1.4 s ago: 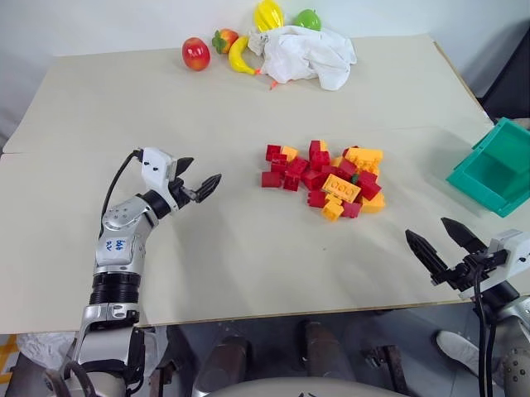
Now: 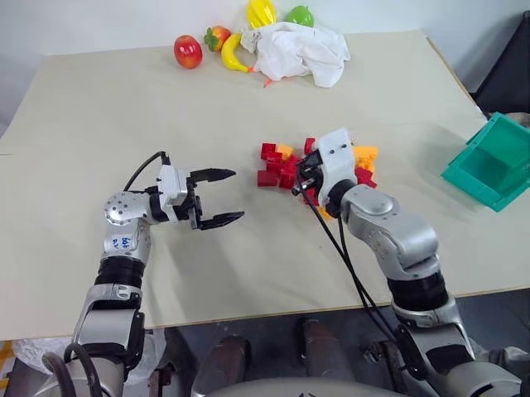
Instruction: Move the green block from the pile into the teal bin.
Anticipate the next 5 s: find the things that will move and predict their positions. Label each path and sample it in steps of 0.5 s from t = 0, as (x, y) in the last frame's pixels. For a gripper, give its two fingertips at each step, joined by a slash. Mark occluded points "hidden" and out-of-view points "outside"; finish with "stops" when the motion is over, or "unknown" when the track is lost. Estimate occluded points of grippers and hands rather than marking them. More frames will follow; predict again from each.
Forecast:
green block: hidden (358, 176) (358, 178) hidden (359, 179) (369, 179) (367, 178) (366, 176) (370, 172) (399, 157) (439, 145)
small red block: (363, 175) hidden hidden hidden hidden (408, 190) (406, 190) (404, 190) (404, 190) (409, 191) (410, 189)
small red block: (366, 186) hidden hidden hidden hidden (432, 202) (429, 201) (427, 199) (426, 199) (433, 202) (434, 201)
long yellow block: hidden (342, 185) (343, 185) (344, 190) (346, 191) (357, 192) (354, 194) (351, 196) (350, 198) (355, 201) (354, 201)
large yellow block: (360, 155) (362, 151) (364, 150) (369, 152) (370, 149) (379, 152) (377, 150) (374, 148) (374, 146) (380, 146) (380, 145)
yellow block: hidden (364, 197) (364, 196) (364, 197) hidden (374, 198) (372, 197) (371, 197) (371, 197) (380, 198) (383, 197)
small red block: hidden (344, 207) (342, 206) (340, 210) (340, 212) (349, 212) (347, 213) (345, 214) (345, 216) (350, 219) (350, 220)
left gripper: (236, 173)/(244, 213) (236, 172)/(246, 211) (232, 171)/(245, 206) (231, 170)/(245, 203) (238, 167)/(252, 199) (244, 166)/(255, 199) (245, 166)/(255, 200) (246, 166)/(256, 201) (250, 165)/(260, 200) (270, 160)/(282, 197) (293, 152)/(305, 190)
right gripper: (320, 187)/(335, 165) (338, 184)/(342, 162) (350, 180)/(351, 154) (333, 184)/(340, 160) (322, 181)/(352, 169) (423, 214)/(445, 194) (393, 202)/(414, 178) (363, 190)/(383, 161) (352, 182)/(371, 153) (385, 168)/(402, 146) (430, 156)/(446, 141)

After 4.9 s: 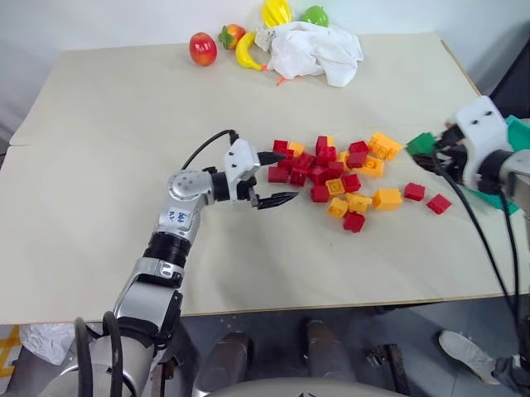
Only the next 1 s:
small red block: (438, 204) (430, 197) (434, 198)
large yellow block: (384, 146) (375, 141) (379, 142)
left gripper: (287, 156)/(299, 194) (319, 148)/(332, 185) (310, 152)/(323, 188)
right gripper: (412, 156)/(427, 141) (485, 158)/(499, 141) (463, 159)/(488, 139)

